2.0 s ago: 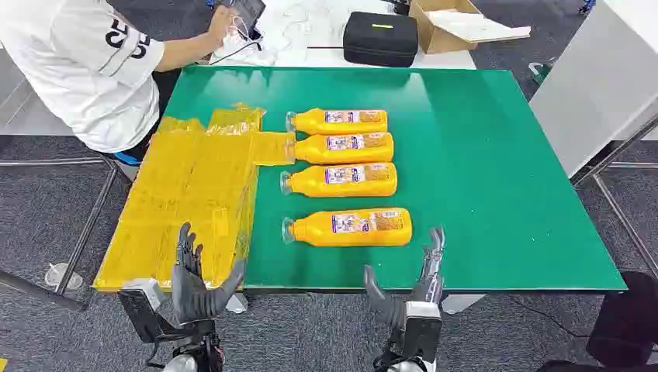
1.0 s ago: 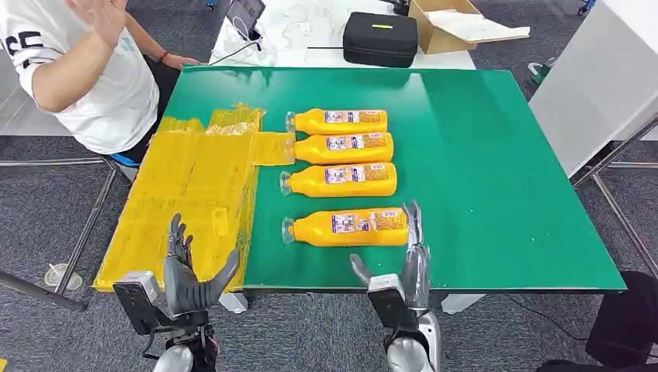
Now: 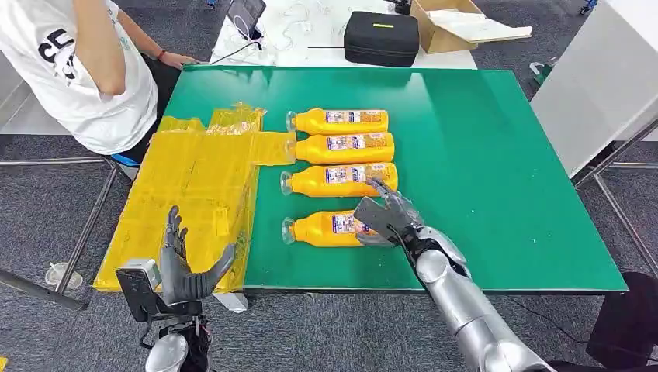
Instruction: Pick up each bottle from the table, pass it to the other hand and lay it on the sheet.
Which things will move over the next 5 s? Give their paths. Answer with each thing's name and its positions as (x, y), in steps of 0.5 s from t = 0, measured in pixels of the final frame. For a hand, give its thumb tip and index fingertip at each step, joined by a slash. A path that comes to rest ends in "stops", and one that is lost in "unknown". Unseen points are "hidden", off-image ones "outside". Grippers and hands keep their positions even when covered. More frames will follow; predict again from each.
orange detergent bottle: (350, 227) (350, 227) (350, 228) (348, 226) (347, 225) (349, 224) (350, 221) (332, 193) (337, 193) (282, 225) (264, 232)
orange detergent bottle: (341, 180) (341, 180) (341, 178) (341, 178) (341, 178) (341, 178) (341, 178) (345, 187) (363, 223) stops
left robot hand: (231, 246)/(175, 207) (231, 245)/(175, 206) (236, 244)/(184, 207) (239, 244)/(187, 208) (241, 245)/(189, 209) (244, 246)/(193, 210) (244, 248)/(195, 212) (246, 254)/(199, 215) (266, 256)/(231, 204) (285, 264)/(251, 212) (284, 260)/(254, 204)
right robot hand: (358, 236)/(368, 181) (354, 238)/(356, 183) (360, 239)/(353, 186) (361, 244)/(352, 190) (362, 248)/(351, 195) (367, 250)/(356, 199) (368, 247)/(357, 202) (345, 227)/(349, 179) (342, 229)/(363, 180) (299, 263)/(305, 208) (287, 273)/(286, 216)
human hand (person's right) on the left: outside (157, 42)/(167, 52) (137, 34)/(147, 45) (141, 40)/(151, 50) (146, 44)/(154, 53) (148, 47)/(156, 56) (175, 35)/(182, 44) (287, 179)/(298, 170) (301, 187)/(311, 198) (226, 85)/(237, 92) (160, 45)/(170, 51)
human hand (person's left) on the right: (185, 68)/(204, 63) (184, 69)/(200, 63) (184, 69)/(202, 63) (184, 69)/(202, 63) (184, 69)/(202, 63) (184, 69)/(202, 64) (186, 69)/(202, 65) (181, 71)/(196, 65) (178, 72)/(186, 67) (178, 72)/(187, 66) (181, 70)/(199, 64)

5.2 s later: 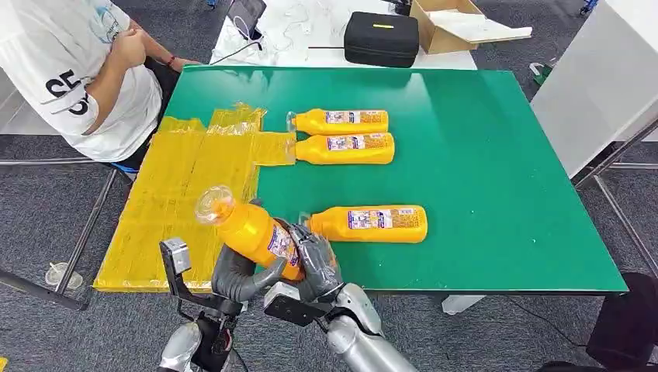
orange detergent bottle: (257, 235) (252, 245) (252, 252) (234, 235) (214, 213) (155, 173) (157, 176) (163, 186) (176, 214) (180, 221) (180, 214)
left robot hand: (283, 259)/(256, 200) (278, 257)/(258, 207) (276, 255)/(262, 214) (260, 233)/(244, 200) (241, 207)/(216, 177) (183, 167)/(139, 144) (183, 173)/(152, 146) (186, 204)/(198, 164) (193, 235)/(214, 201) (206, 244)/(222, 193) (190, 219)/(185, 178)
right robot hand: (283, 277)/(278, 219) (276, 286)/(271, 229) (272, 291)/(269, 234) (269, 273)/(282, 213) (267, 250)/(297, 186) (316, 222)/(340, 150) (336, 223)/(346, 147) (335, 226)/(338, 144) (325, 229)/(317, 152) (314, 232)/(306, 157) (308, 223)/(310, 162)
human hand (person's right) on the left: (134, 30)/(144, 35) (133, 33)/(143, 38) (131, 32)/(141, 37) (131, 33)/(141, 38) (132, 34)/(142, 39) (131, 37)/(141, 41) (131, 37)/(141, 41) (132, 38)/(142, 42) (134, 38)/(144, 42) (134, 39)/(144, 44) (145, 92)/(148, 101)

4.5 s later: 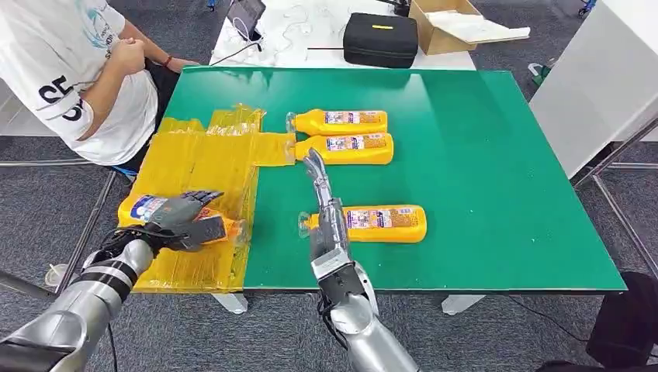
orange detergent bottle: (180, 221) (180, 214) (181, 207) (190, 166) (205, 112) stops
orange detergent bottle: (365, 223) (365, 223) (365, 223) (365, 223) (365, 223) (365, 223) (365, 222) (363, 220) (357, 215) (356, 184) (314, 207)
left robot hand: (206, 244)/(222, 193) (190, 219)/(185, 178) (175, 195)/(147, 162) (166, 187)/(117, 159) (169, 199)/(108, 168) (176, 203)/(116, 171) (182, 209)/(125, 175) (192, 213)/(139, 178) (198, 214)/(149, 180) (247, 229)/(223, 181) (281, 246)/(258, 196)
right robot hand: (314, 232)/(306, 157) (308, 223)/(310, 162) (303, 214)/(313, 167) (306, 214)/(325, 175) (324, 232)/(342, 187) (347, 245)/(350, 191) (368, 243)/(364, 190) (373, 243)/(368, 195) (367, 237)/(363, 195) (360, 218)/(378, 174) (323, 243)/(340, 196)
human hand (person's right) on the left: (134, 39)/(144, 44) (145, 92)/(148, 101) (156, 145)/(152, 158) (166, 145)/(163, 156) (172, 93)/(180, 99) (174, 87)/(184, 95) (172, 87)/(181, 95) (173, 84)/(183, 92) (175, 78)/(184, 86) (249, 112)/(267, 124) (292, 134)/(306, 147)

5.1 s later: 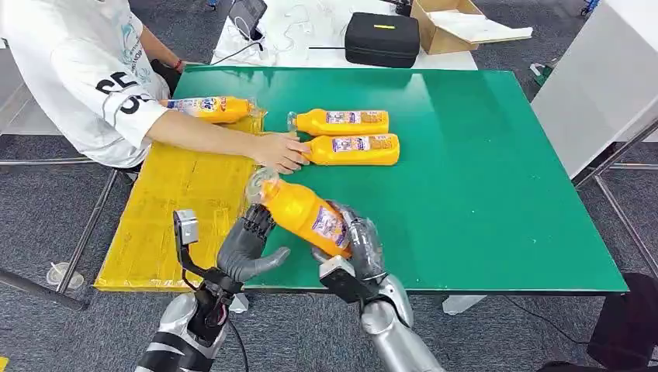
orange detergent bottle: (302, 214) (284, 222) (265, 230) (228, 210) (187, 184) (160, 167) (186, 190) (190, 211) (192, 221) (192, 221) (194, 196)
orange detergent bottle: (347, 150) (352, 184) (357, 217) (358, 224) stops
left robot hand: (287, 250)/(263, 200) (285, 245)/(272, 202) (284, 239)/(281, 203) (252, 216)/(245, 179) (213, 187)/(199, 148) (187, 173)/(173, 132) (210, 210)/(221, 170) (214, 234)/(228, 187) (224, 243)/(231, 192) (209, 210)/(185, 168) (185, 192)/(136, 159)
right robot hand: (314, 250)/(329, 202) (294, 260)/(309, 211) (274, 269)/(289, 220) (290, 255)/(304, 200) (314, 234)/(328, 171) (334, 218)/(346, 148) (336, 220)/(336, 144) (323, 223)/(318, 149) (315, 224)/(307, 153) (291, 224)/(300, 158) (295, 227)/(316, 170)
human hand (person's right) on the left: (298, 137)/(311, 150) (292, 141)/(304, 155) (285, 146)/(297, 159) (232, 111)/(246, 121) (167, 65)/(183, 73) (114, 28)/(131, 33) (112, 28)/(127, 32) (114, 33)/(130, 37) (134, 75)/(146, 84) (149, 153)/(146, 173) (185, 161)/(182, 184)

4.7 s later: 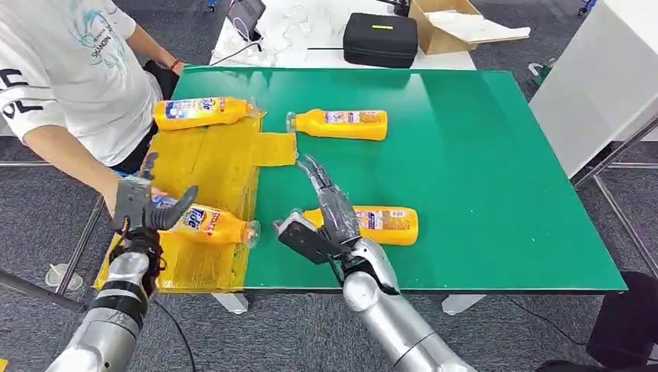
orange detergent bottle: (191, 221) (196, 179) (201, 137) (202, 128) stops
orange detergent bottle: (358, 224) (358, 224) (358, 223) (357, 220) (357, 217) (343, 213) (338, 188) (324, 182) (301, 198) (278, 215) (268, 222)
orange detergent bottle: (339, 124) (339, 124) (339, 124) (343, 125) (347, 126) (350, 131) (348, 174) (346, 206) (347, 211) (348, 216) (349, 217)
left robot hand: (195, 188)/(154, 153) (178, 195)/(123, 163) (161, 202)/(93, 174) (163, 205)/(97, 176) (171, 207)/(111, 176) (179, 209)/(123, 179) (201, 214)/(155, 183) (228, 225)/(192, 190) (253, 238)/(221, 200) (277, 251)/(251, 209) (280, 249)/(260, 208)
right robot hand: (277, 224)/(298, 161) (307, 229)/(327, 175) (338, 234)/(356, 189) (354, 237)/(361, 194) (366, 238)/(360, 196) (354, 240)/(351, 196) (347, 220)/(357, 177) (334, 217)/(350, 173) (312, 235)/(328, 189) (291, 253)/(307, 204) (281, 260)/(293, 209)
human hand (person's right) on the left: (150, 187)/(139, 213) (209, 144)/(211, 164) (268, 100)/(284, 116) (297, 101)/(307, 119) (320, 112)/(318, 135) (324, 120)/(321, 143) (321, 164)/(315, 184) (276, 164)/(274, 178) (208, 118)/(212, 128) (139, 73)/(151, 78) (125, 58)/(139, 62)

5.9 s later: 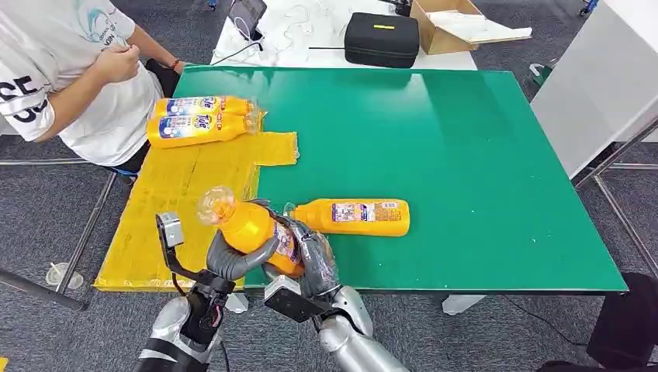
orange detergent bottle: (256, 232) (237, 214) (171, 180) (184, 192) (190, 203) (190, 213) (192, 219) (192, 210) (193, 189) (193, 167) (193, 154)
left robot hand: (277, 239)/(267, 201) (257, 215)/(244, 183) (195, 171)/(160, 147) (204, 199)/(196, 166) (209, 220)/(219, 183) (212, 233)/(226, 192) (217, 246)/(233, 192) (203, 241)/(214, 188) (166, 218)/(165, 182) (128, 195)/(117, 175) (106, 181)/(87, 171)
right robot hand: (266, 267)/(273, 214) (275, 254)/(302, 191) (308, 226)/(322, 169) (323, 222)/(328, 153) (329, 220)/(328, 145) (321, 221)/(315, 149) (310, 224)/(306, 152) (307, 226)/(310, 158) (317, 227)/(325, 170) (328, 228)/(340, 183) (334, 228)/(349, 190)
human hand (person's right) on the left: (125, 46)/(139, 49) (126, 47)/(140, 50) (128, 48)/(140, 51) (128, 49)/(140, 52) (128, 49)/(140, 52) (128, 49)/(140, 53) (135, 39)/(147, 42) (145, 37)/(155, 40) (139, 68)/(147, 76) (133, 99)/(139, 111) (130, 117)/(135, 133)

